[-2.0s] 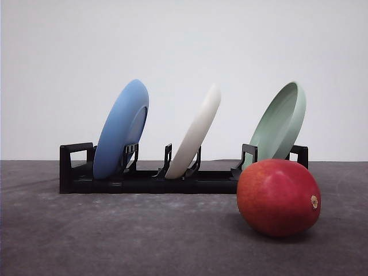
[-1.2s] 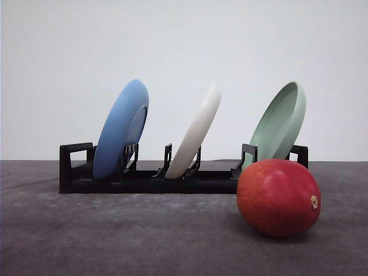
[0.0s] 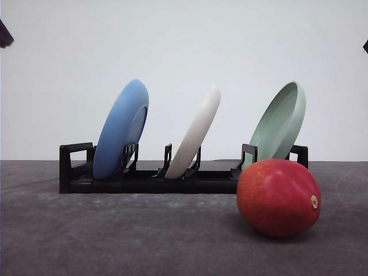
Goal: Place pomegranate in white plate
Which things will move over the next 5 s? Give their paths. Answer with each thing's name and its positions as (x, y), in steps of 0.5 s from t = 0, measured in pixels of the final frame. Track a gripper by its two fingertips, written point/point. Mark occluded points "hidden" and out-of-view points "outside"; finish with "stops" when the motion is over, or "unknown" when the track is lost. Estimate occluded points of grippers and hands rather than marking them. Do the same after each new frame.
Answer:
white plate: (194, 132) (194, 132) (194, 132) (194, 132) (194, 132) (194, 132) (193, 131) (191, 125) (191, 85) (171, 57) (117, 108)
left gripper: (11, 42)/(3, 47) (37, 26)/(13, 39) (94, 39)/(66, 52) (160, 58)/(131, 68) (210, 76)/(182, 83) (214, 99)/(195, 100) (217, 112)/(205, 108) (214, 95)/(202, 93) (210, 43)/(197, 41) outside (142, 49)/(118, 46)
right gripper: (364, 48)/(367, 52) (357, 45)/(361, 50) (355, 43)/(359, 48) (353, 41)/(357, 47) (352, 40)/(356, 45) (352, 40)/(356, 45) (352, 40)/(356, 45) (352, 40)/(356, 45) (352, 40)/(356, 45) (352, 40)/(356, 45) (355, 45)/(359, 50)

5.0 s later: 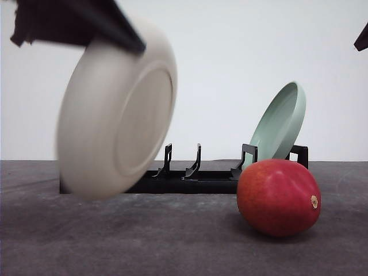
white plate: (117, 108) (121, 173) (126, 206) (127, 213) stops
red pomegranate: (278, 198) (278, 198) (278, 198) (278, 198) (278, 198) (278, 198) (278, 198) (278, 198) (275, 199) (244, 161) (170, 170)
left gripper: (142, 49)/(118, 46) (143, 181)/(125, 170) (142, 233)/(125, 217) (146, 243)/(129, 224) (103, 127)/(76, 134) (19, 52)/(9, 61) (2, 41)/(0, 51) stops
right gripper: (355, 45)/(359, 50) (356, 47)/(361, 52) (356, 47)/(361, 52) (356, 47)/(361, 52) (354, 47)/(358, 52) (356, 62)/(362, 67) (331, 128)/(367, 145) (251, 160)/(308, 173) (243, 199)/(311, 197) (213, 163)/(280, 153) (141, 173)/(203, 164)

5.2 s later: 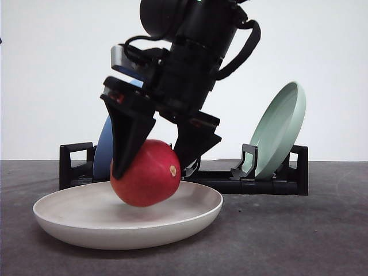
red pomegranate: (145, 173) (141, 186) stops
right gripper: (117, 176)/(178, 168) (104, 185)/(174, 177) (109, 122)/(167, 133) (201, 107)/(253, 116) (287, 89)/(335, 97) (294, 70)/(344, 79) (309, 67)/(340, 71) (320, 65)/(326, 68) stops

